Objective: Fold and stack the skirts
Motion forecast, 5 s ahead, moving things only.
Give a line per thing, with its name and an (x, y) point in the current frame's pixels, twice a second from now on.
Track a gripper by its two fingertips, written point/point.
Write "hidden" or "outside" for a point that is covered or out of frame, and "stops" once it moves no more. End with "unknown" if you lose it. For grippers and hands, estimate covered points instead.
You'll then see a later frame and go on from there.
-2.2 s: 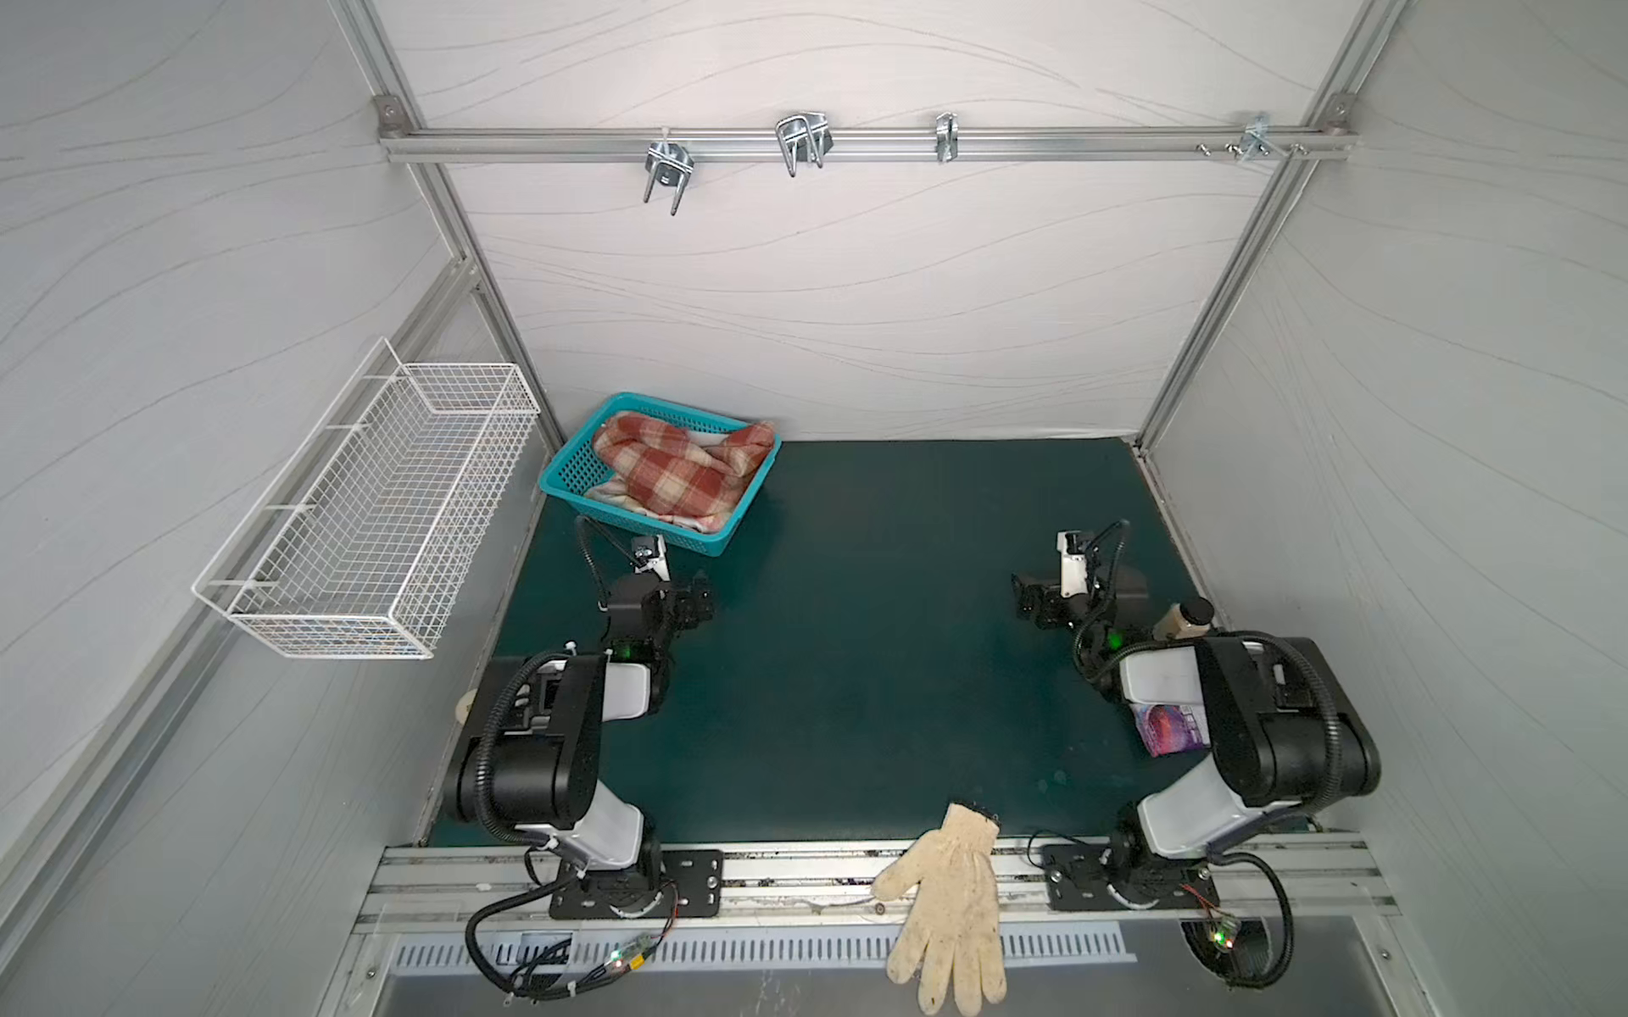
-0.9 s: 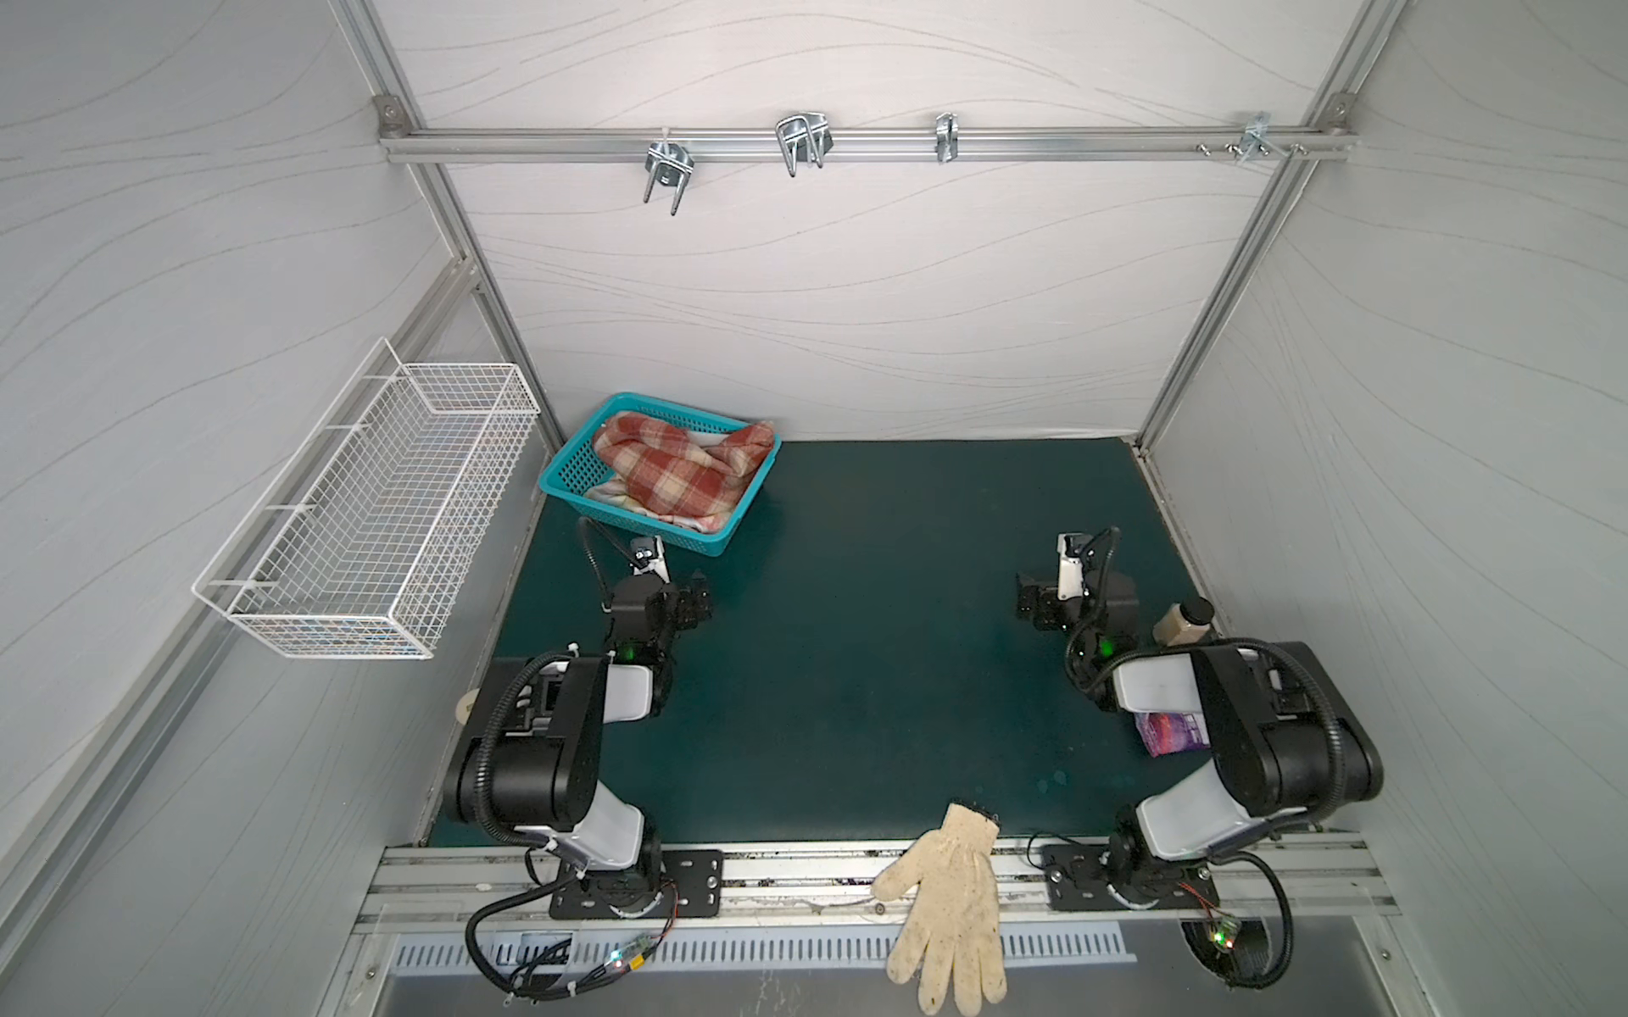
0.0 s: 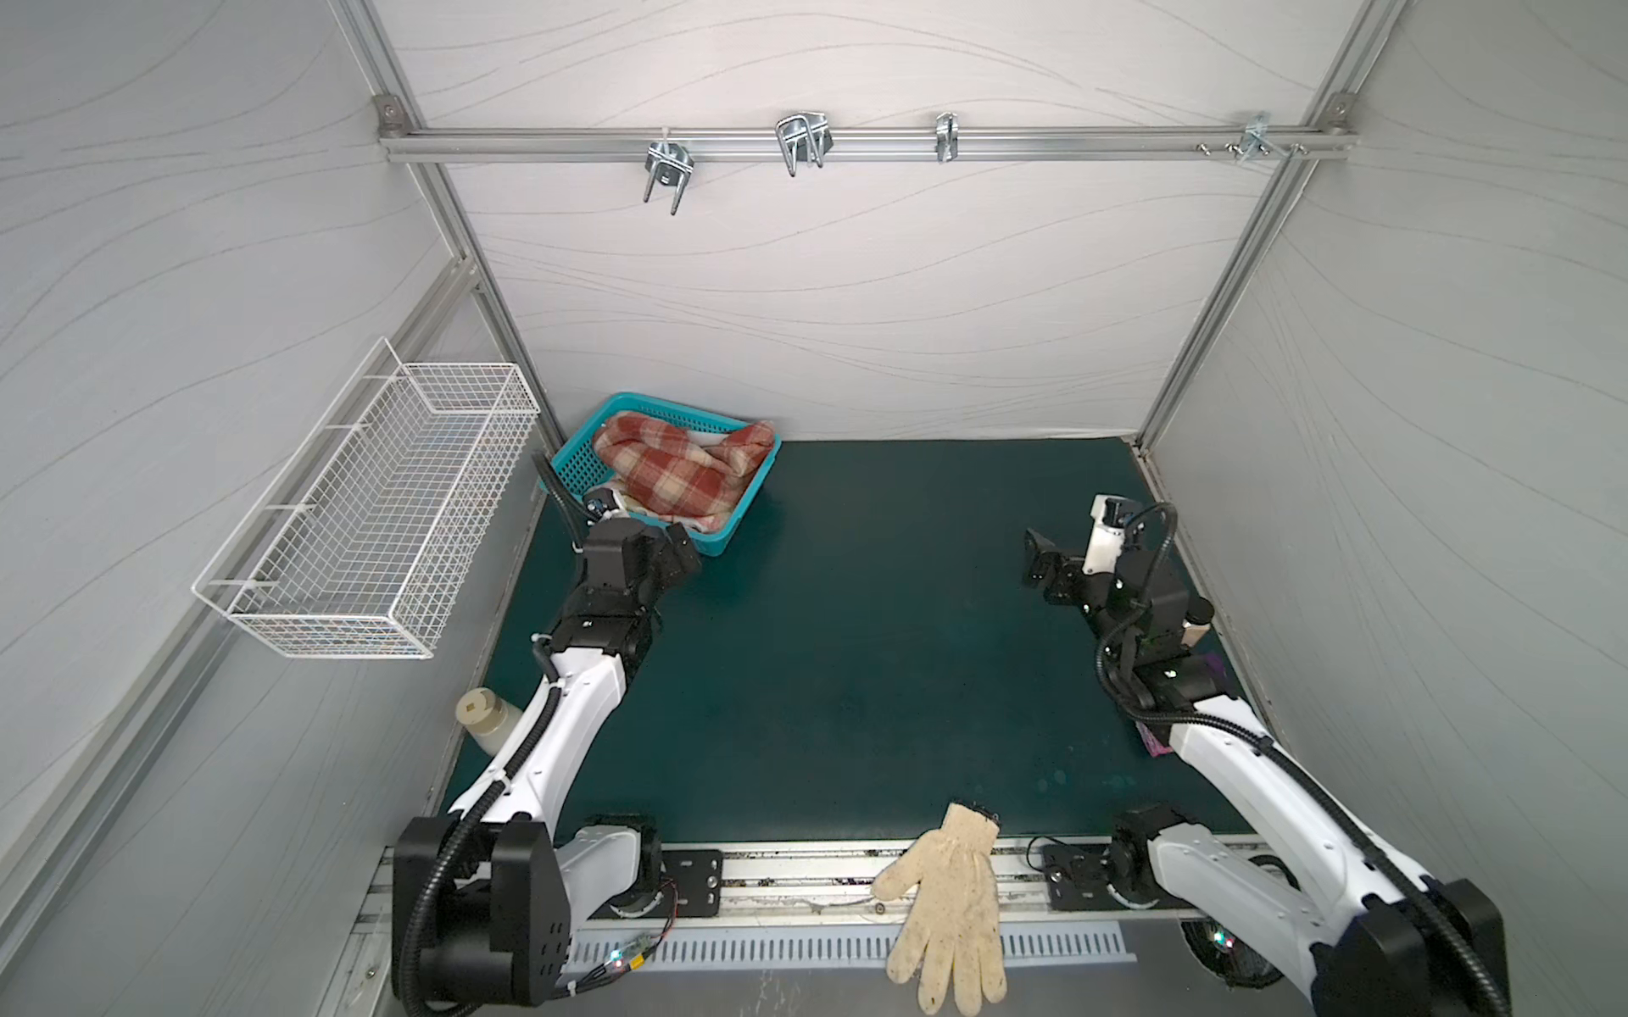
red plaid skirt: (682, 468) (682, 468) (682, 468) (682, 467) (682, 466) (701, 461) (770, 464) (847, 505) (901, 556) (922, 571) (918, 561)
robot's left gripper: (619, 554)/(679, 531) (657, 511)/(708, 478) (669, 499)/(714, 464) (673, 475)/(715, 442) (681, 489)/(701, 478) (705, 466)/(706, 465) (743, 424)/(744, 423) (814, 466)/(815, 466) (900, 538)/(916, 535) (845, 504)/(900, 485) (807, 604)/(855, 576)
robot's right gripper: (1033, 533)/(1098, 538) (991, 536)/(1049, 540) (971, 532)/(1027, 533) (964, 529)/(1018, 530) (956, 532)/(1008, 534) (954, 532)/(1006, 532) (951, 519)/(1005, 515) (993, 513)/(1052, 510) (1011, 517)/(1075, 520) (1000, 543)/(1062, 545) (938, 636)/(996, 620)

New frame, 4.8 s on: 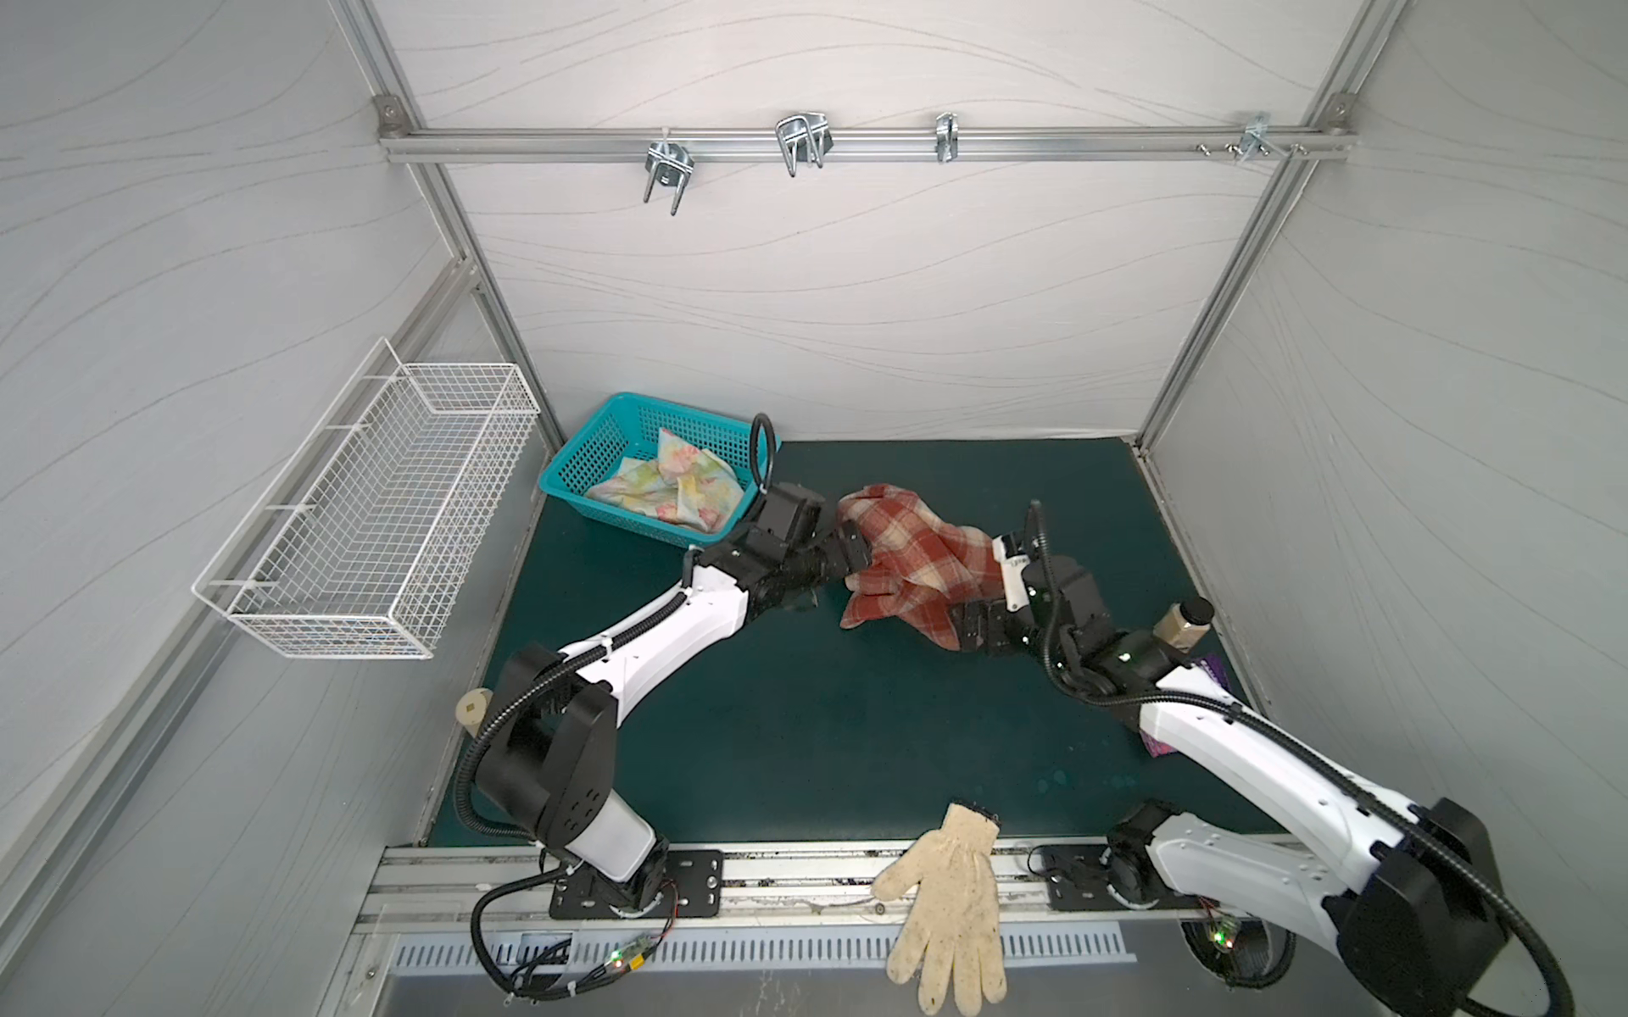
robot's left gripper: (815, 565)/(867, 542) (831, 599)/(865, 562) (852, 590)/(865, 548) (847, 587)/(859, 547) (835, 585)/(844, 546) (835, 557)/(842, 521) (843, 550)/(847, 529) (853, 536)/(854, 531) (853, 531)/(853, 530) (836, 467)/(836, 467) (816, 443)/(816, 442)
robot's right gripper: (953, 605)/(1011, 596) (938, 643)/(997, 626) (938, 637)/(997, 620) (934, 630)/(993, 614) (933, 629)/(992, 612) (932, 629)/(991, 612) (931, 633)/(985, 617) (935, 636)/(977, 622) (963, 611)/(967, 610) (971, 565)/(977, 563) (1002, 524)/(1008, 521)

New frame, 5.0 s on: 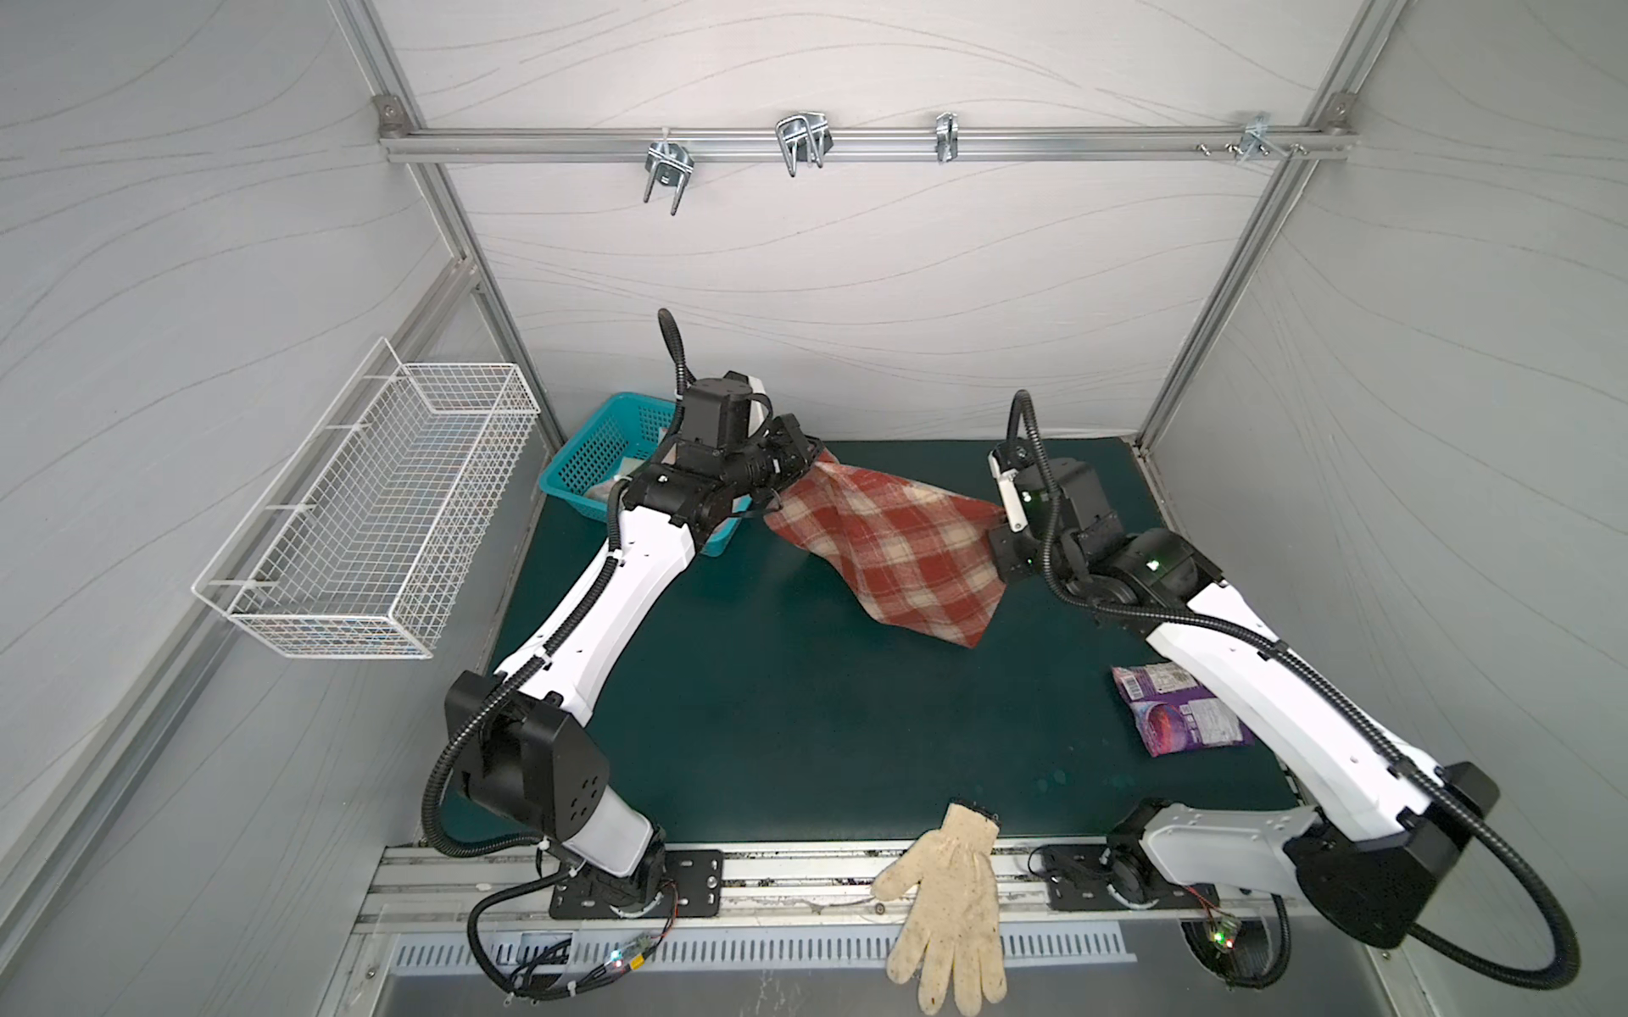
red plaid skirt: (903, 544) (900, 506) (909, 474) (907, 488) (891, 496) (872, 500) (858, 504) (858, 509) (852, 521) (850, 521) (923, 491)
robot's left gripper: (815, 443)/(816, 443) (807, 417)/(807, 417) (819, 347)/(819, 347) (816, 389)/(816, 389) (793, 443)/(794, 443) (836, 396)/(836, 396) (879, 365)/(879, 365) stops
robot's right gripper: (1006, 520)/(1013, 517) (1039, 434)/(1049, 432) (1062, 364)/(1072, 363) (1056, 412)/(1065, 411) (1049, 459)/(1061, 458) (1054, 399)/(1071, 399) (989, 458)/(1051, 457) (898, 502)/(945, 483) (876, 515)/(916, 488) (876, 504)/(884, 499) (972, 428)/(978, 426)

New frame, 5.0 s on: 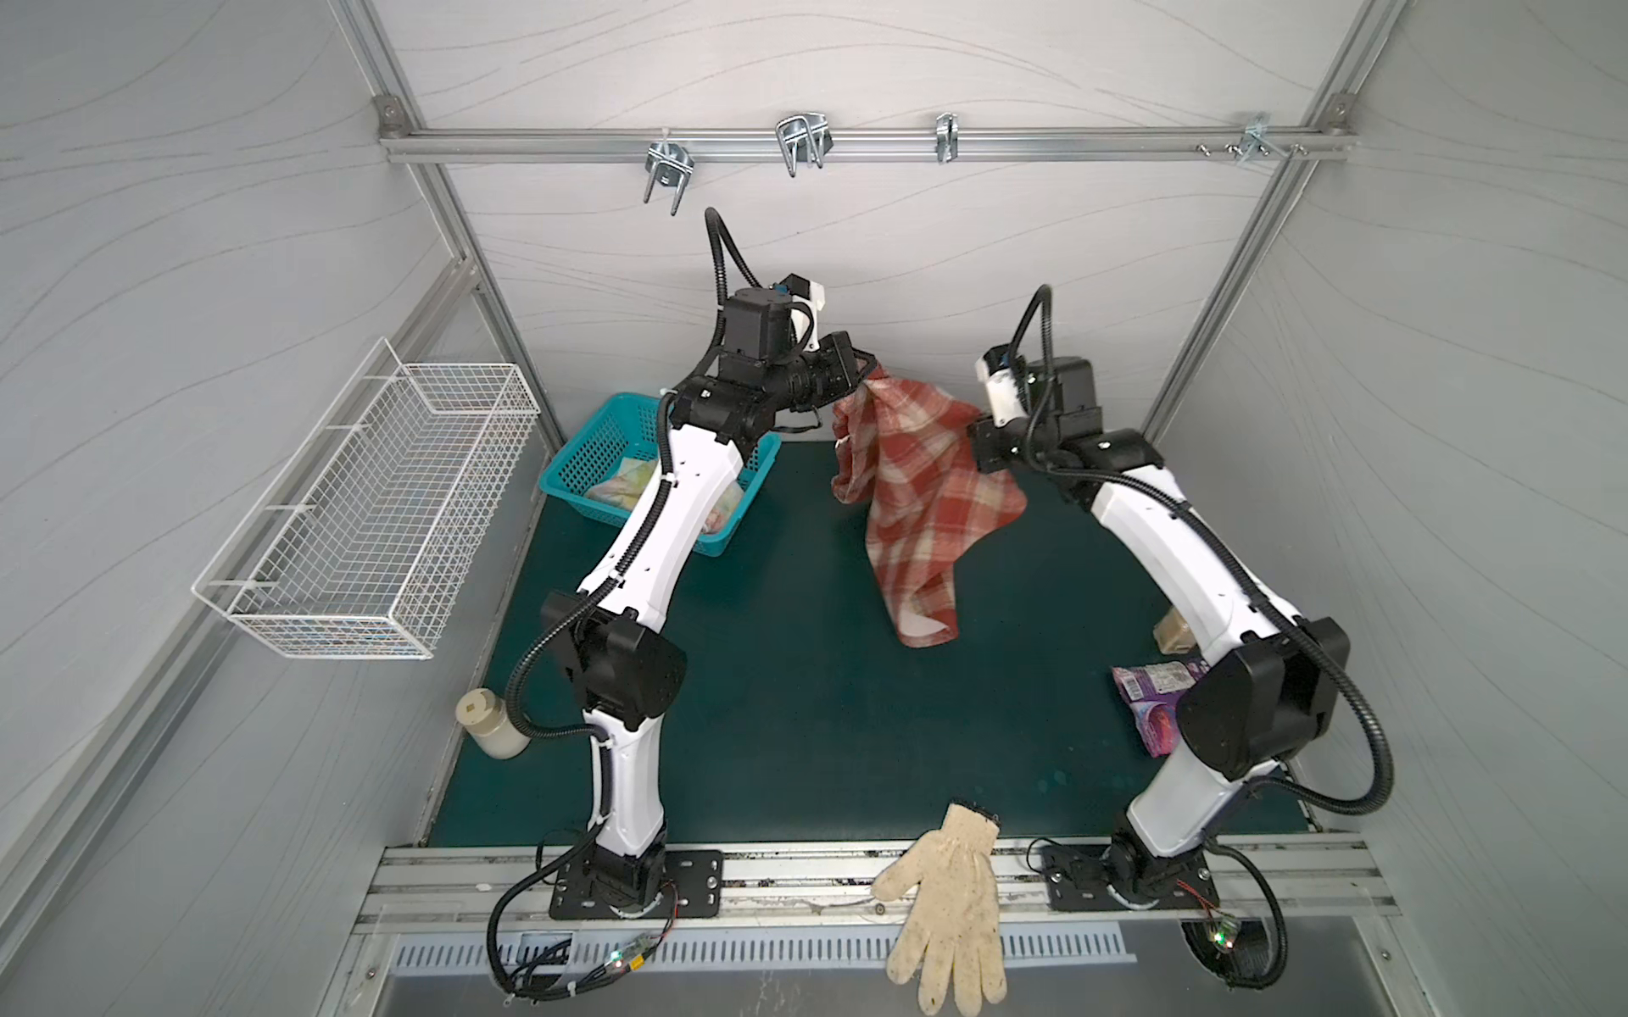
red plaid skirt: (923, 491) (926, 501) (900, 547) (893, 557) (893, 559) (893, 555) (893, 552) (915, 504) (921, 553) (895, 631) (893, 631)
robot's left gripper: (873, 360)/(873, 360) (874, 392)/(875, 392) (825, 547)/(825, 547) (809, 569)/(809, 569) (808, 572)/(808, 571) (807, 573)/(808, 573) (815, 533)/(815, 533) (818, 371)/(818, 371) (786, 556)/(787, 556) (727, 674)/(753, 659) (746, 611)/(790, 581)
robot's right gripper: (972, 428)/(978, 426) (1037, 397)/(1046, 395) (967, 513)/(1023, 507) (931, 564)/(984, 567) (929, 564)/(962, 571) (938, 567)/(942, 568) (949, 522)/(949, 522) (1008, 384)/(1009, 384) (1019, 556)/(1020, 556) (981, 614)/(1032, 625) (929, 586)/(978, 597)

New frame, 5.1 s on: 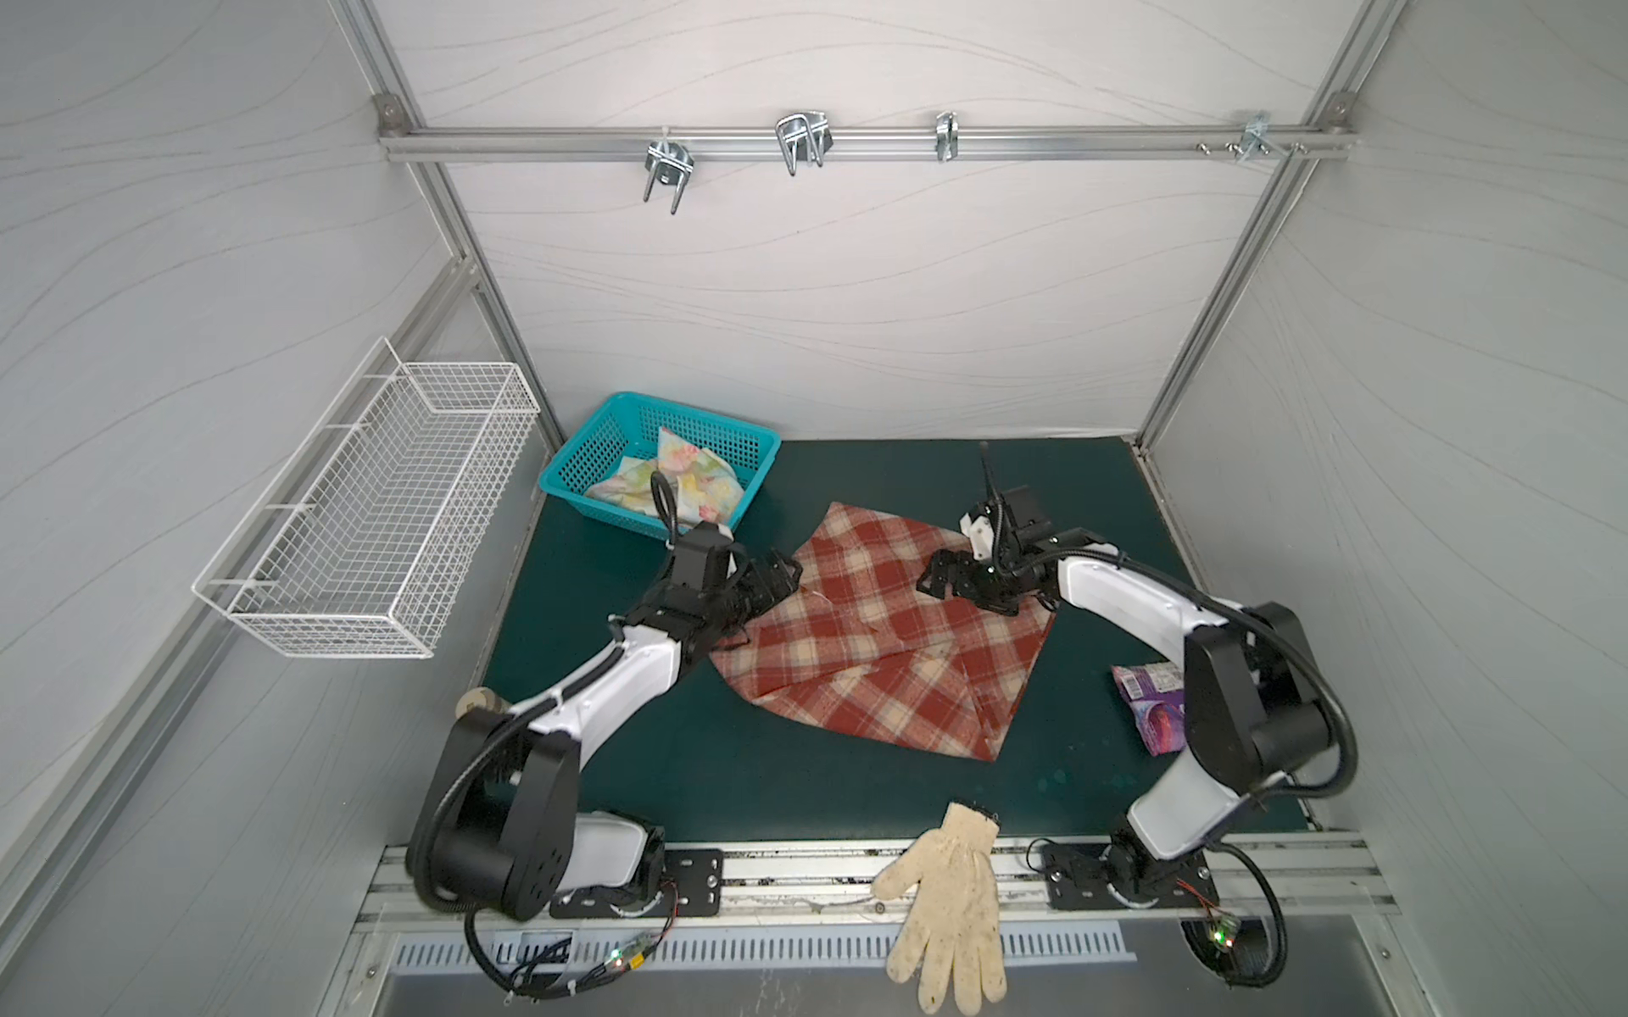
red plaid skirt: (893, 631) (893, 631) (893, 631) (893, 631) (893, 631) (891, 632) (889, 633) (890, 635) (890, 642) (889, 654) (885, 666)
robot's left gripper: (757, 598)/(800, 569) (781, 586)/(820, 555) (785, 589)/(823, 558) (789, 582)/(827, 551) (793, 575)/(832, 545) (800, 572)/(838, 541) (846, 560)/(885, 534) (867, 540)/(908, 518) (877, 530)/(917, 509) (873, 522)/(915, 501) (835, 555)/(882, 533)
robot's right gripper: (919, 587)/(967, 597) (887, 632)/(935, 637) (862, 697)/(911, 689) (897, 682)/(952, 668) (912, 662)/(960, 651) (932, 659)/(939, 658) (913, 671)/(914, 671) (867, 730)/(869, 729) (839, 776)/(853, 765) (876, 822)/(913, 790) (925, 630)/(985, 625)

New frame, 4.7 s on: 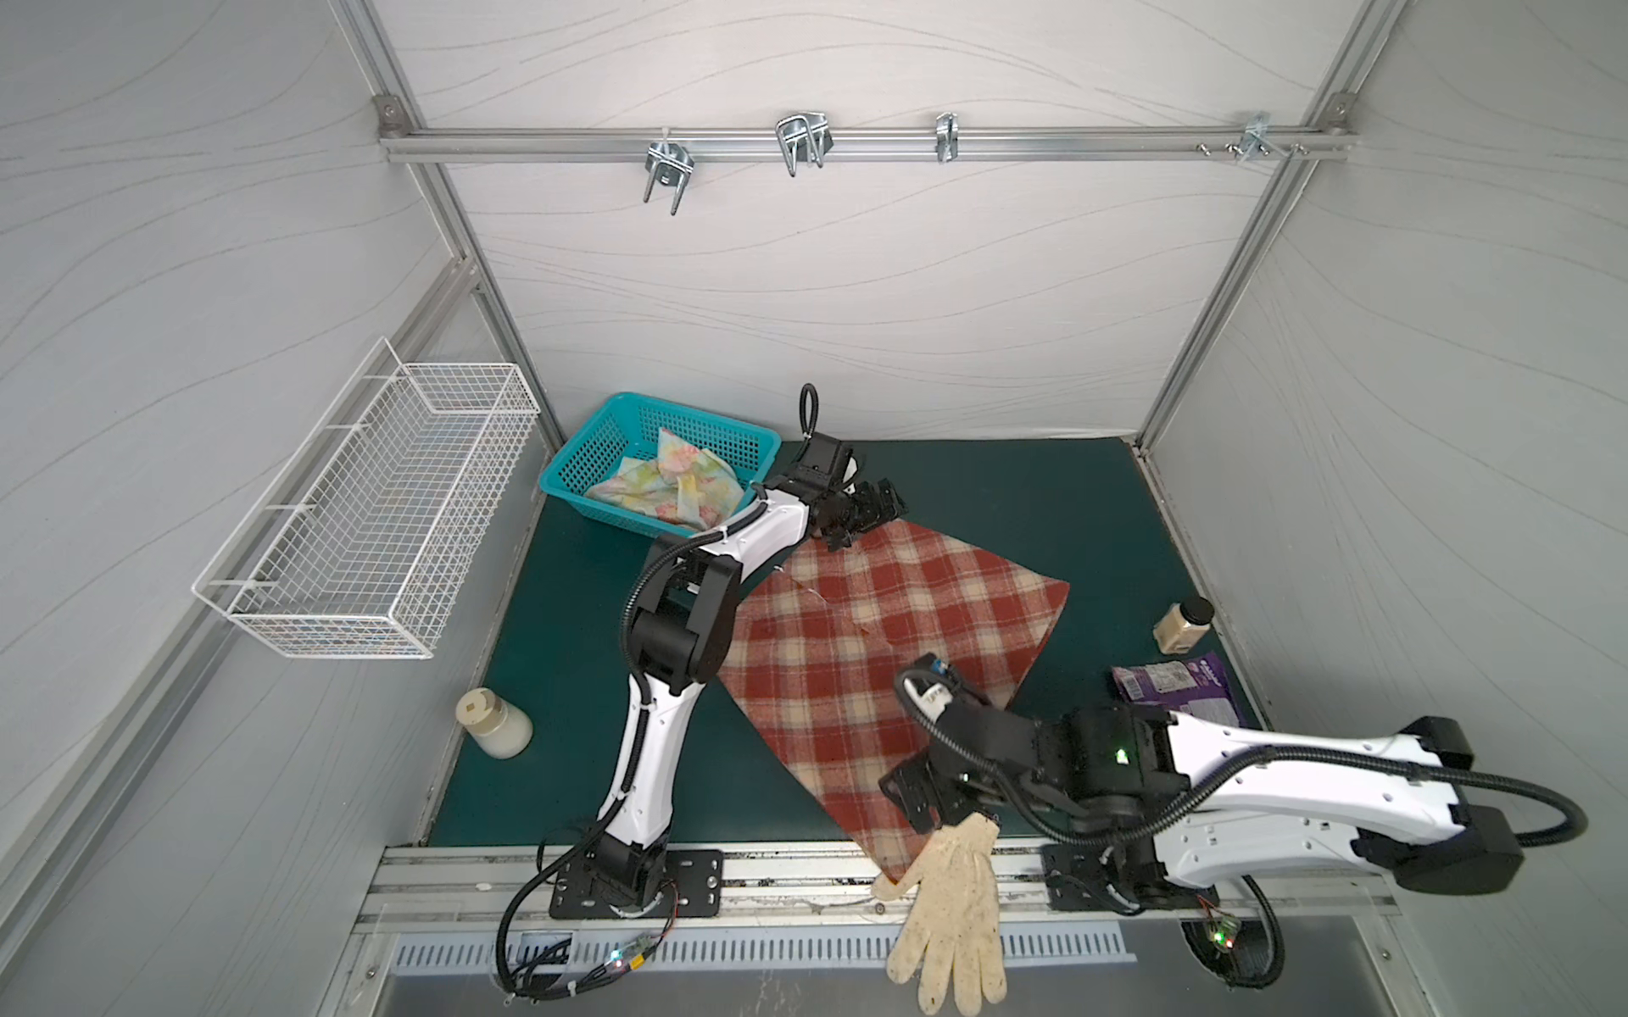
red plaid skirt: (885, 666) (885, 666) (885, 666) (891, 651) (899, 633) (905, 617) stops
robot's left gripper: (865, 531)/(908, 509) (809, 574)/(857, 550) (731, 660)/(782, 629) (732, 656)/(779, 624) (766, 587)/(813, 559) (826, 537)/(872, 515) (855, 500)/(901, 481) (815, 518)/(866, 496) (797, 632)/(847, 609) (825, 577)/(874, 558) (849, 542)/(897, 526)
robot's right gripper: (882, 780)/(938, 740) (952, 580)/(1008, 589) (987, 529)/(1036, 549) (990, 553)/(1038, 573) (992, 577)/(1040, 599) (953, 620)/(1004, 635) (890, 638)/(945, 637) (952, 532)/(1005, 544) (960, 597)/(1011, 611) (923, 644)/(973, 654) (865, 684)/(916, 686)

